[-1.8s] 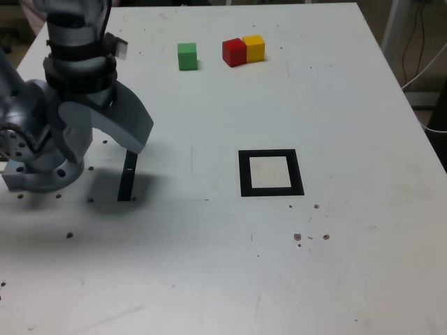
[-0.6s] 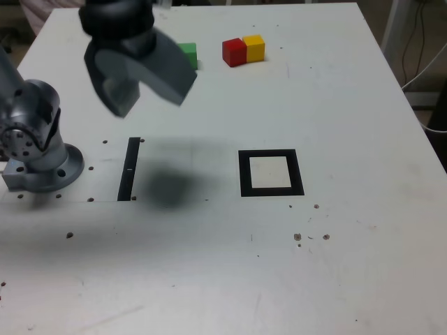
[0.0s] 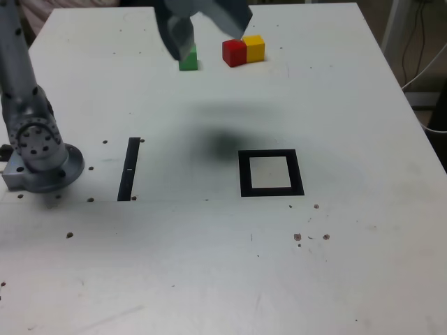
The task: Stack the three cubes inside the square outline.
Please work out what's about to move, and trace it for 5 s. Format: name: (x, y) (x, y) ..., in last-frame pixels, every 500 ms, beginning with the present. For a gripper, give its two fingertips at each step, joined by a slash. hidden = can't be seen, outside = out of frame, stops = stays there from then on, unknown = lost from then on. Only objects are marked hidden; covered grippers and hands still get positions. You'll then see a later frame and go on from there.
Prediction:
gripper: (249, 62)/(188, 55) (263, 19)/(206, 26) outside outside outside outside/(226, 12) outside/(208, 15) outside/(228, 25) (216, 23)/(229, 44) (214, 36)/(229, 56) (222, 49)/(236, 66)

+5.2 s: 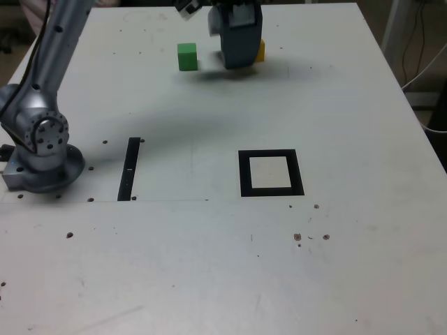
red cube: hidden hidden hidden hidden hidden hidden (200, 105) (242, 145) (275, 156) (278, 149) (274, 155)
gripper: (224, 51)/(238, 66) (215, 59)/(229, 69) (217, 62)/(227, 70) (212, 57)/(222, 64) (191, 43)/(197, 52) (171, 61)/(162, 69) (209, 101)/(186, 101) (243, 148)/(218, 144) (286, 156)/(261, 154) (300, 150)/(276, 151) (282, 150)/(257, 149)

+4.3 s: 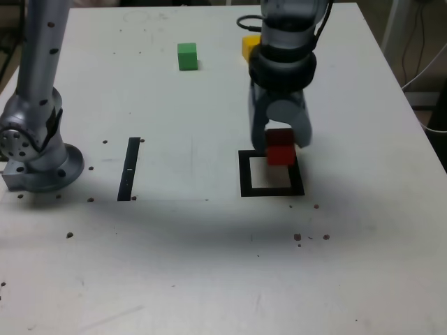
red cube: (280, 147) (276, 153) (272, 159) (267, 165) (273, 166) stops
gripper: (295, 144)/(270, 144) (290, 148)/(265, 148) (282, 152)/(257, 152) (282, 163)/(256, 161) (315, 165)/(257, 161) (304, 129)/(245, 126) (304, 64)/(249, 61) (292, 43)/(245, 44) (288, 41)/(245, 42) (281, 49)/(242, 49) (270, 62)/(243, 60)

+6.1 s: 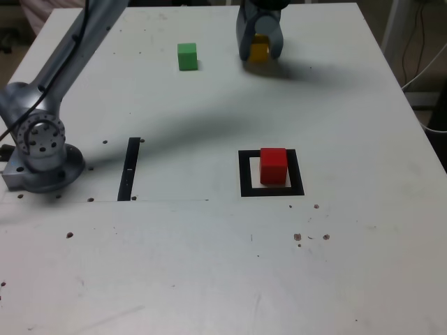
yellow cube: (258, 49) (255, 33) (237, 46) (236, 77) (252, 108) (268, 139) (274, 147) (278, 147) (274, 148) stops
gripper: (267, 57)/(250, 55) (269, 39)/(250, 36) (241, 61)/(219, 58) (248, 103)/(225, 102) (267, 136)/(244, 133) (278, 152)/(256, 148) (283, 161)/(261, 158) (326, 170)/(267, 160) (312, 173)/(252, 161) (305, 148)/(242, 136) (277, 92)/(215, 84)

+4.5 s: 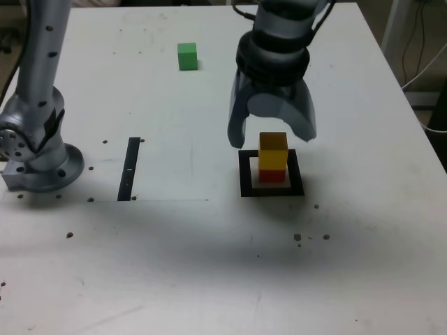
green cube: (187, 57) (187, 57) (187, 57) (187, 57) (187, 57) (187, 57) (187, 57) (188, 57) (190, 56) (193, 55) (203, 39)
gripper: (305, 148)/(242, 136) (277, 92)/(215, 84) (249, 50)/(197, 44) (230, 29)/(183, 26) (221, 43)/(176, 39) (218, 49)/(174, 44) (213, 62)/(173, 56) (208, 67)/(176, 62) (204, 66)/(181, 63) (200, 64)/(184, 62) (212, 50)/(195, 49)

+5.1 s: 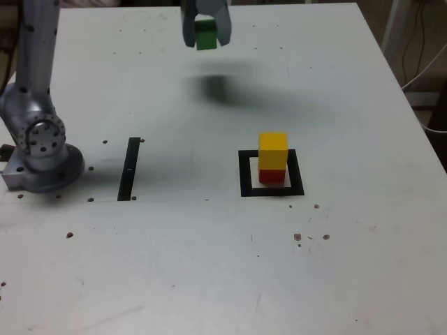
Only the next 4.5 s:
green cube: (205, 35) (224, 43) (241, 67) (247, 87) (254, 99) (261, 112) (265, 119) (266, 120) (268, 124) (273, 126)
gripper: (215, 45)/(198, 43) (237, 56)/(217, 54) (256, 87)/(232, 82) (261, 105)/(237, 100) (276, 123)/(252, 118) (278, 132)/(254, 127) (277, 132)/(254, 127) (278, 134)/(254, 129) (281, 139)/(256, 132) (287, 141)/(262, 134)

